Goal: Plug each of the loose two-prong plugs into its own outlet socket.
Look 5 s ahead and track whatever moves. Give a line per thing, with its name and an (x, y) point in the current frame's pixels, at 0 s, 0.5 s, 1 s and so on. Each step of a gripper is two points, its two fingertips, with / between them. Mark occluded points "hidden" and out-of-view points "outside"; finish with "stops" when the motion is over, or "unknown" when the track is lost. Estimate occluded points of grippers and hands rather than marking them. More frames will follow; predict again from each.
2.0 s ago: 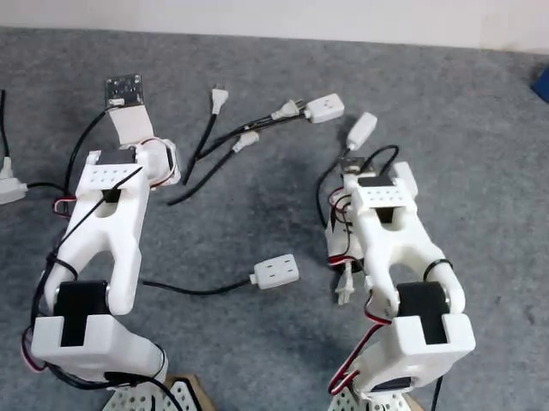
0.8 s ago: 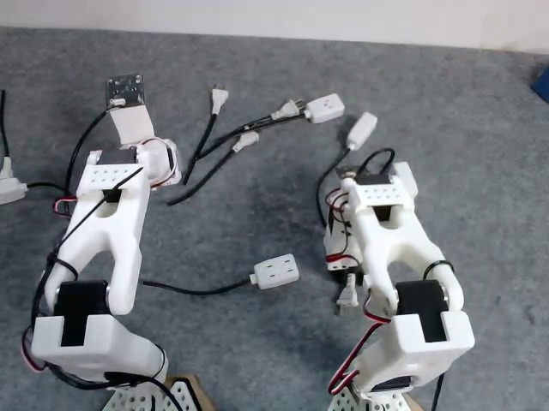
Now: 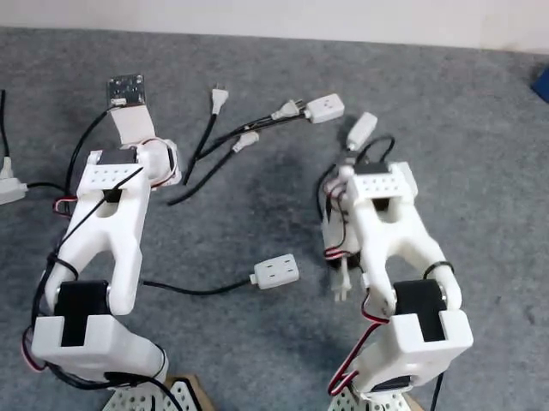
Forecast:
white two-prong plug with black cord: (344, 249) (350, 128) (262, 135) (248, 152) (233, 170) (234, 208) (235, 214) (245, 199) (246, 208) (255, 209) (279, 213)
left gripper: (161, 182)/(151, 183) (236, 170)/(204, 164) (178, 156)/(129, 154) (204, 204)/(137, 201) (230, 253)/(146, 248) (241, 265)/(160, 255) (243, 266)/(163, 257) (250, 269)/(167, 259) (252, 265)/(170, 256) (245, 258)/(165, 252) (234, 250)/(156, 249)
right gripper: (339, 266)/(350, 266) (337, 168)/(350, 168) (257, 177)/(269, 177) (246, 191)/(258, 190) (235, 204)/(247, 202) (240, 247)/(252, 245) (244, 265)/(256, 262) (244, 246)/(256, 245) (247, 258)/(259, 256) (255, 254)/(267, 252) (272, 251)/(284, 250)

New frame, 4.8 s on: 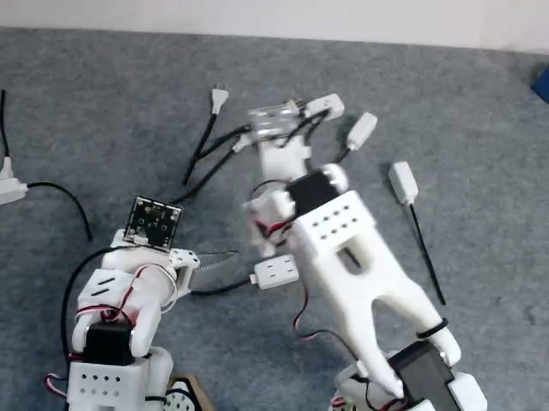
white two-prong plug with black cord: (263, 207) (302, 223) (303, 231) (300, 233) (298, 232) (293, 233) (285, 238) (278, 237) (276, 235) (285, 238) (313, 241)
left gripper: (238, 253)/(159, 250) (228, 247)/(153, 248) (228, 247)/(153, 248) (228, 247)/(153, 248) (228, 247)/(153, 248) (228, 247)/(153, 248) (228, 247)/(153, 248) (227, 251)/(153, 252) (228, 266)/(155, 261) (245, 290)/(176, 269) (272, 308)/(243, 250)
right gripper: (262, 247)/(274, 245) (287, 257)/(299, 257) (289, 265)/(301, 265) (288, 266)/(300, 265) (287, 265)/(299, 264) (285, 266)/(297, 264) (282, 270)/(295, 267) (295, 254)/(319, 250) (331, 229)/(374, 225) (357, 264)/(400, 265) (377, 265)/(416, 270)

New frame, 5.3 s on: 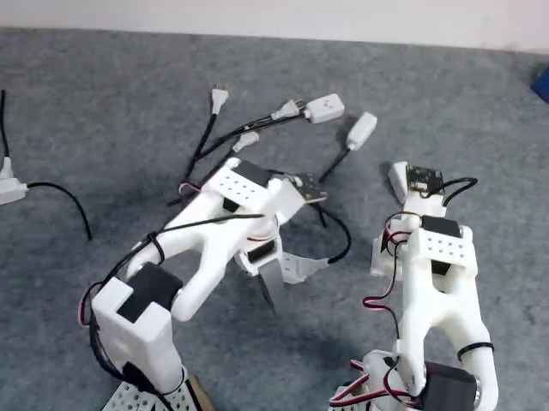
white two-prong plug with black cord: (328, 245) (322, 245) (120, 120) (24, 141) hidden (4, 147) stops
white outlet socket with black cord: (251, 261) (250, 248) (127, 167) (43, 186) (25, 192) stops
white outlet socket with black cord: (414, 214) (414, 214) (414, 214) (414, 214) (414, 214) (414, 214) (414, 214) (414, 214) (414, 214) (365, 219) (365, 218)
white two-prong plug with straight black cord: (208, 128) (208, 128) (196, 127) stops
left gripper: (275, 313)/(251, 253) (255, 258)/(250, 246) (127, 166)/(116, 162) (47, 177)/(35, 176) (110, 158)/(62, 161) (173, 165)/(127, 153) (194, 169)/(153, 148) (194, 169)/(153, 148) (194, 169)/(153, 148) (194, 169)/(153, 148) (182, 166)/(139, 151)
right gripper: (377, 265)/(416, 270) (377, 265)/(416, 270) (377, 265)/(416, 270) (373, 267)/(412, 270) (385, 237)/(425, 242) (384, 195)/(424, 200) (375, 178)/(414, 180) (366, 179)/(407, 180) (360, 188)/(401, 187) (308, 223)/(350, 202) (323, 218)/(359, 204)

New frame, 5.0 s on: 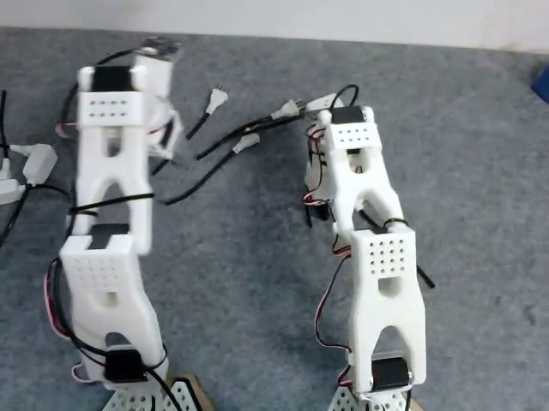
white outlet socket with black cord: (365, 218) (363, 217) (350, 214) (314, 225) (281, 255) (275, 281) (284, 296) (292, 307) stops
left gripper: (182, 166)/(139, 151) (112, 173)/(69, 168) (112, 185)/(70, 176) (120, 186)/(76, 175) (126, 186)/(82, 173) (130, 184)/(87, 171) (134, 183)/(91, 170) (143, 180)/(100, 167) (170, 167)/(131, 153) (274, 210)/(242, 181) (299, 240)/(274, 213)
right gripper: (323, 218)/(359, 204) (309, 219)/(347, 202) (316, 204)/(339, 190) (298, 196)/(324, 193) (282, 225)/(307, 229) (280, 252)/(308, 259) (288, 262)/(320, 270) (305, 253)/(353, 268) (365, 168)/(466, 215) (421, 248)/(516, 277) (416, 282)/(515, 296)

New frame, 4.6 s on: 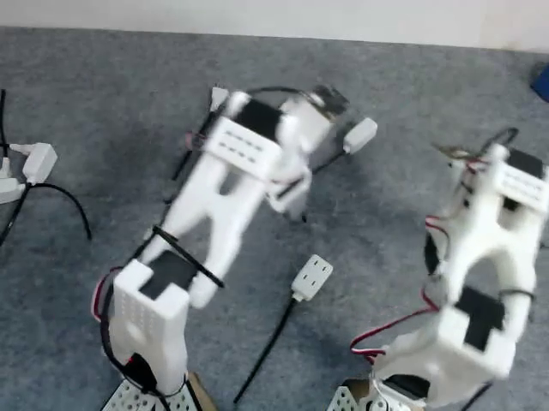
white outlet socket with black cord: (291, 307) (289, 305) (286, 303) (284, 301) (226, 260) (206, 263) (214, 279) stops
left gripper: (298, 222)/(268, 188) (299, 245)/(276, 219) (300, 267)/(284, 251) (300, 290)/(292, 282) (254, 257)/(250, 244) (243, 271)/(243, 254) (249, 289)/(247, 262) (250, 269)/(243, 239) (247, 231)/(233, 202) (245, 193)/(223, 165) (239, 173)/(220, 152)
right gripper: (431, 272)/(523, 295) (413, 285)/(512, 296) (394, 297)/(502, 296) (375, 310)/(491, 296) (375, 310)/(491, 296) (375, 310)/(491, 296) (374, 312)/(490, 298) (368, 304)/(483, 290) (359, 289)/(471, 274) (349, 274)/(459, 257) (346, 270)/(457, 253)

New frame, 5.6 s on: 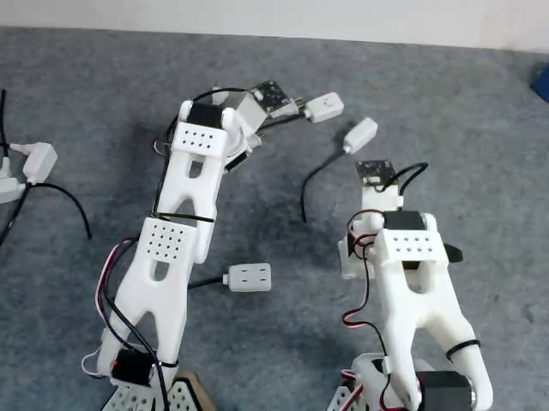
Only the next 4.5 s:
white two-prong plug with black cord: (220, 164) hidden hidden hidden (246, 226) (246, 226) (244, 220) (297, 243) (327, 269) (336, 285)
left gripper: (230, 164)/(222, 155) (253, 172)/(247, 164) (284, 182)/(278, 175) (273, 196)/(264, 180) (264, 210)/(253, 188) (266, 226)/(256, 204) (269, 215)/(264, 205) (339, 252)/(338, 241) (348, 250)/(341, 229) (256, 179)/(230, 159)
right gripper: (347, 274)/(461, 256) (350, 273)/(464, 257) (353, 272)/(467, 259) (377, 288)/(492, 293) (396, 301)/(512, 320) (396, 301)/(512, 320) (396, 301)/(512, 320) (417, 315)/(532, 357) (422, 318)/(536, 363) (385, 302)/(496, 306)

